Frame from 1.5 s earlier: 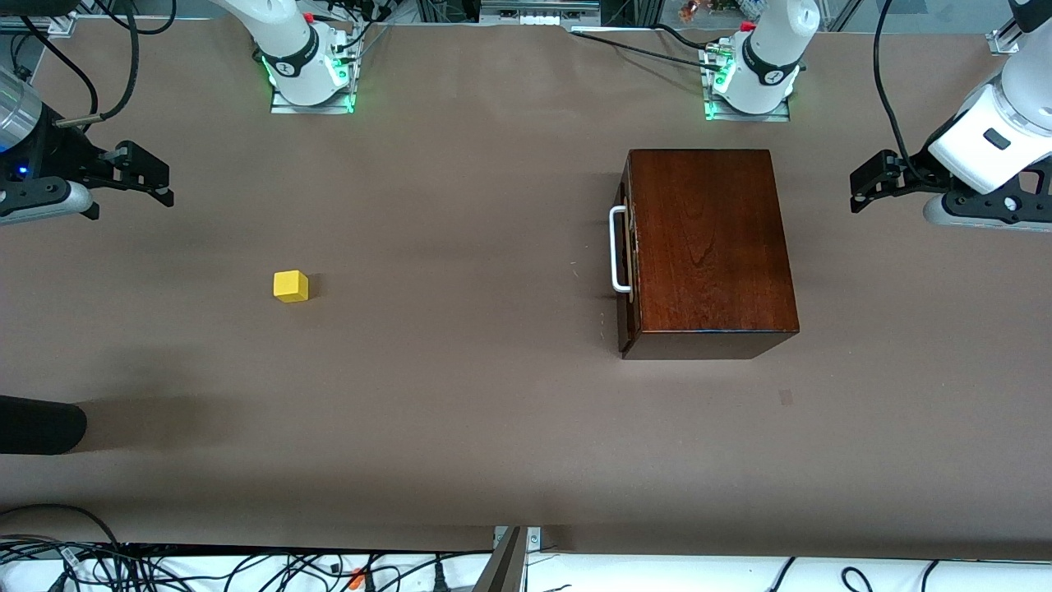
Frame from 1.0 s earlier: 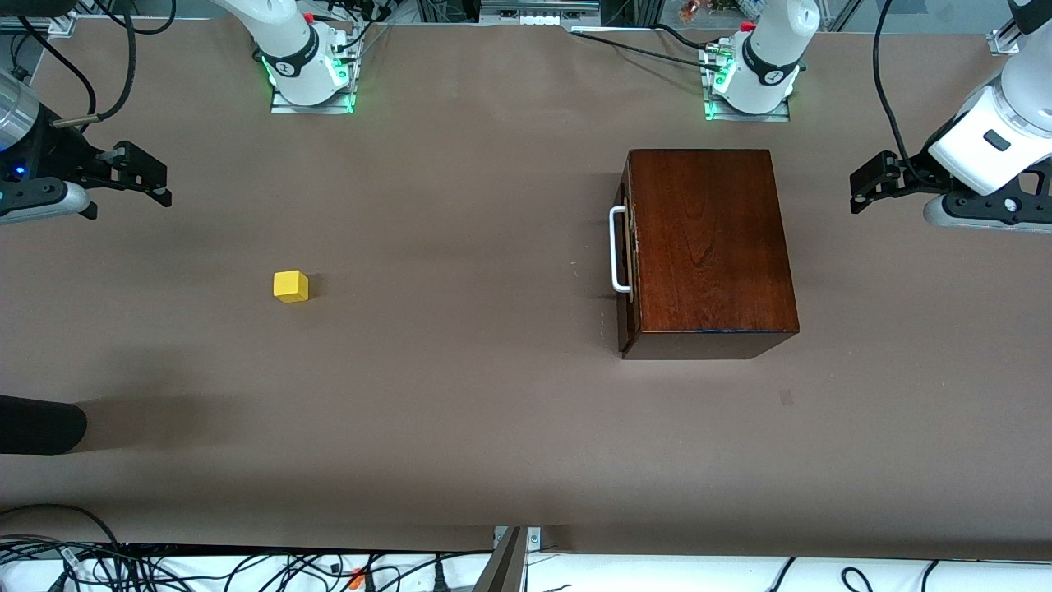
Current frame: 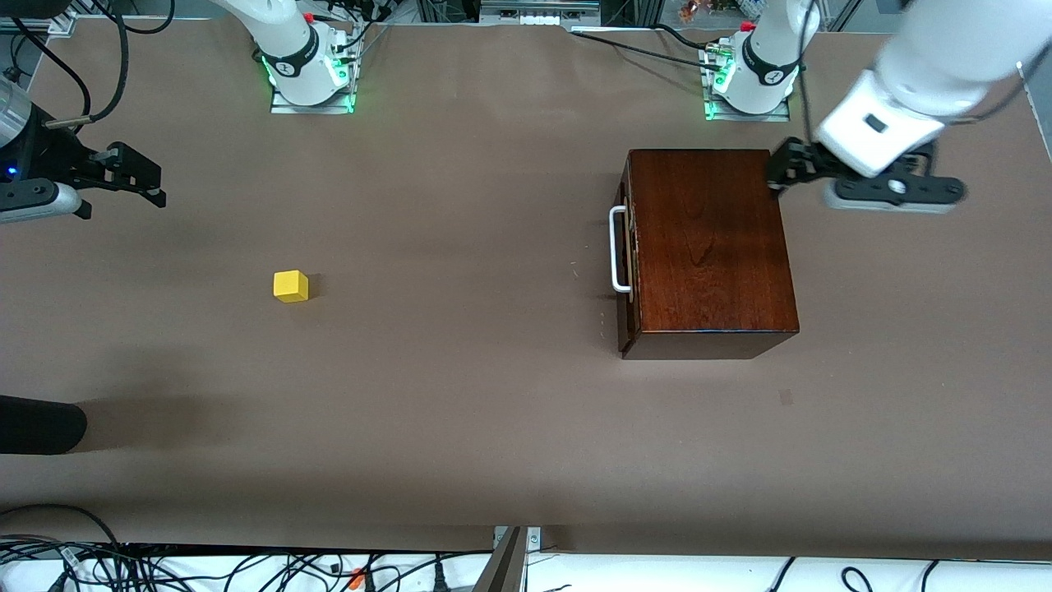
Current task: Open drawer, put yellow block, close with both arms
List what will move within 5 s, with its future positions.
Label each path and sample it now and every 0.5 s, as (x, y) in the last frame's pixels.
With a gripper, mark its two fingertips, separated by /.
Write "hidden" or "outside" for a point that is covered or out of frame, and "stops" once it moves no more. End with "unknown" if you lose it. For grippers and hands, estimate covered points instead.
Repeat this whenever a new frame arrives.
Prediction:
wooden drawer with white handle: (689, 253) (689, 253) (689, 253) (689, 253) (689, 253) (689, 253) (689, 253) (685, 253) (679, 253) (672, 253) (664, 253)
robot's left gripper: (774, 194)/(842, 197) (628, 161)/(692, 159) (556, 165)/(611, 158) (555, 207)/(607, 199) (569, 235)/(619, 231) (574, 255)/(622, 251) (575, 260)/(621, 255) (574, 264)/(619, 257) (571, 266)/(616, 259) (561, 268)/(606, 262) (532, 264)/(578, 259)
robot's right gripper: (92, 213)/(161, 202) (90, 213)/(158, 203) (89, 213)/(157, 203) (89, 213)/(157, 203) (89, 213)/(157, 203) (89, 213)/(157, 203) (89, 213)/(157, 203) (90, 214)/(158, 204) (113, 232)/(178, 222) (149, 261)/(209, 251) (203, 288)/(254, 280)

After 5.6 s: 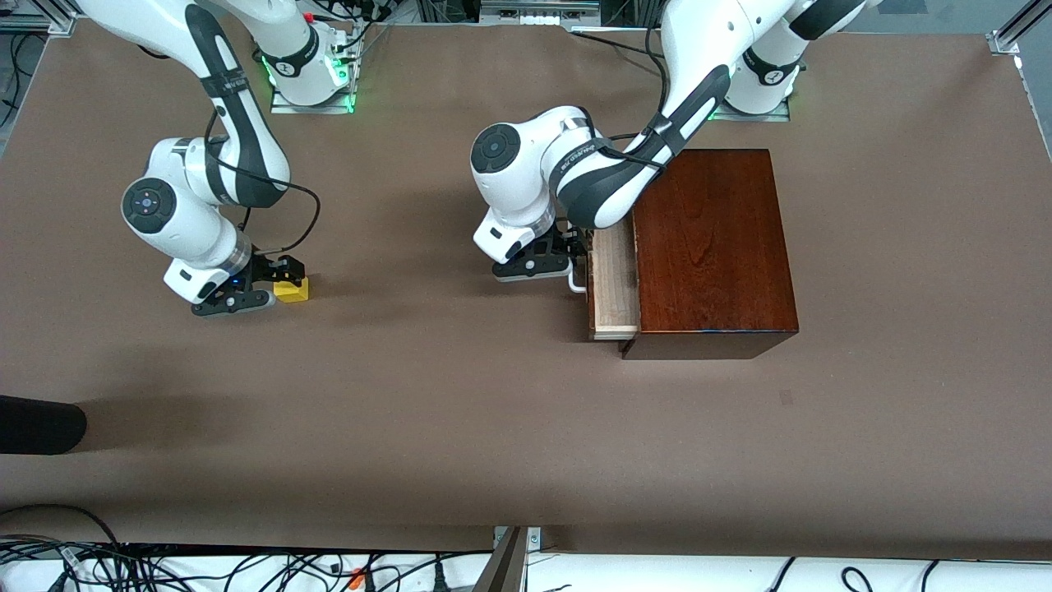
yellow block: (291, 286) (291, 286) (293, 286) (296, 285) (300, 284) (337, 272) (439, 240) (540, 214) (580, 218) (580, 226) (579, 232)
wooden drawer with white handle: (651, 253) (632, 253) (621, 253) stops
robot's left gripper: (526, 265)/(571, 260) (510, 265)/(556, 260) (493, 266)/(539, 261) (490, 260)/(538, 255) (556, 223)/(614, 220) (669, 221)/(731, 215) (818, 220)/(881, 220) (864, 207)/(929, 211) (867, 207)/(934, 215) stops
robot's right gripper: (251, 291)/(296, 283) (262, 290)/(304, 283) (269, 287)/(302, 282) (274, 287)/(299, 283) (283, 291)/(309, 285) (302, 275)/(330, 263) (422, 242)/(446, 221) (532, 219)/(549, 194) (576, 228)/(585, 204) (579, 231)/(584, 207) (576, 240)/(577, 216)

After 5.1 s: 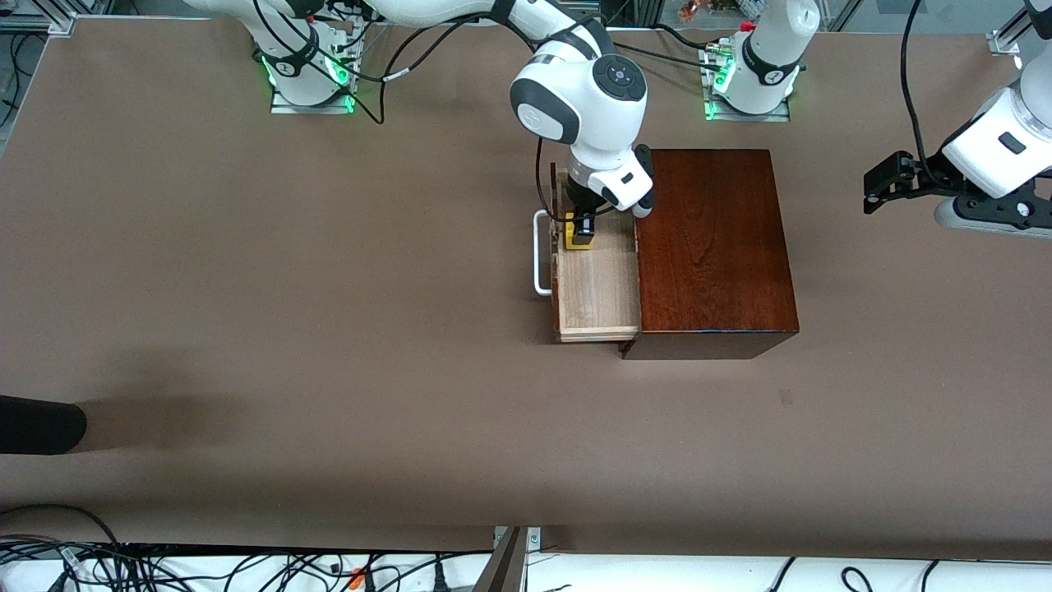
robot's left gripper: (869, 207)/(939, 215) (873, 207)/(943, 215) (873, 207)/(943, 215) (875, 208)/(945, 216) (876, 209)/(948, 217) (782, 192)/(850, 212) (664, 174)/(720, 208) (577, 165)/(602, 215) (537, 181)/(535, 226) (543, 210)/(539, 253) (543, 218)/(538, 261)
robot's right gripper: (577, 242)/(577, 219) (575, 247)/(575, 223) (577, 257)/(578, 216) (514, 258)/(531, 210) (341, 285)/(387, 235) (217, 248)/(282, 204) (122, 176)/(194, 150) (126, 183)/(194, 174) (119, 193)/(188, 185) (115, 197)/(184, 190) (118, 202)/(186, 195)

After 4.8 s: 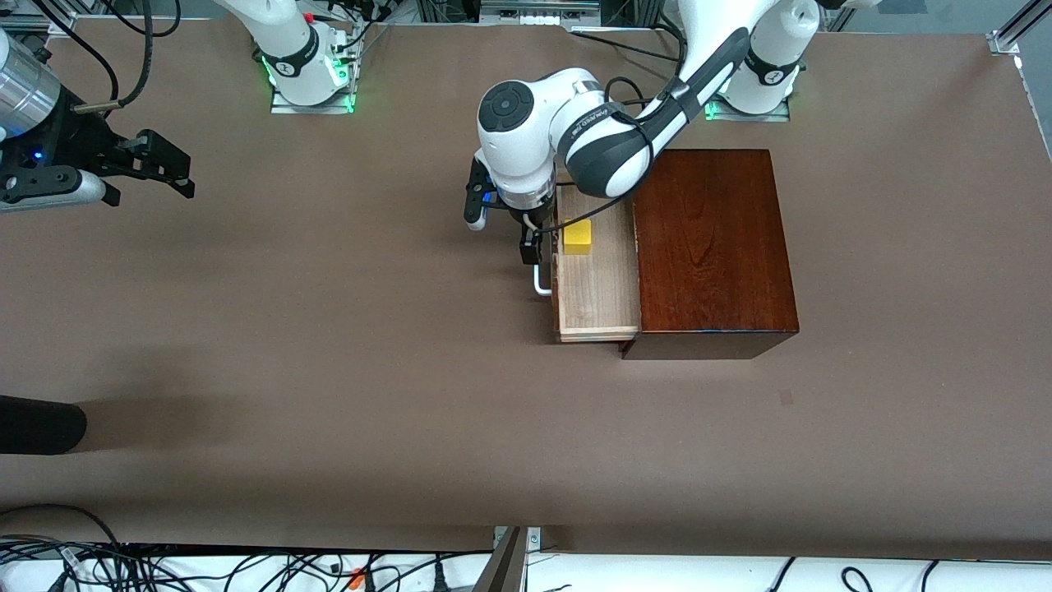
yellow block: (577, 235) (577, 235) (592, 235) (612, 233) hidden hidden hidden hidden hidden hidden hidden
wooden drawer with white handle: (616, 253) (616, 253) (632, 253) (657, 253) (681, 253) stops
robot's left gripper: (541, 216)/(537, 259) (546, 222)/(542, 265) (562, 220)/(558, 263) (589, 227)/(588, 271) (616, 235)/(619, 280) (627, 233)/(631, 278) (606, 236)/(623, 278) (624, 208)/(672, 245) (736, 198)/(803, 226) (848, 207)/(918, 215) (865, 203)/(934, 212)
robot's right gripper: (121, 200)/(189, 193) (119, 205)/(187, 199) (120, 207)/(188, 201) (122, 216)/(190, 210) (123, 219)/(190, 213) (128, 229)/(195, 223) stops

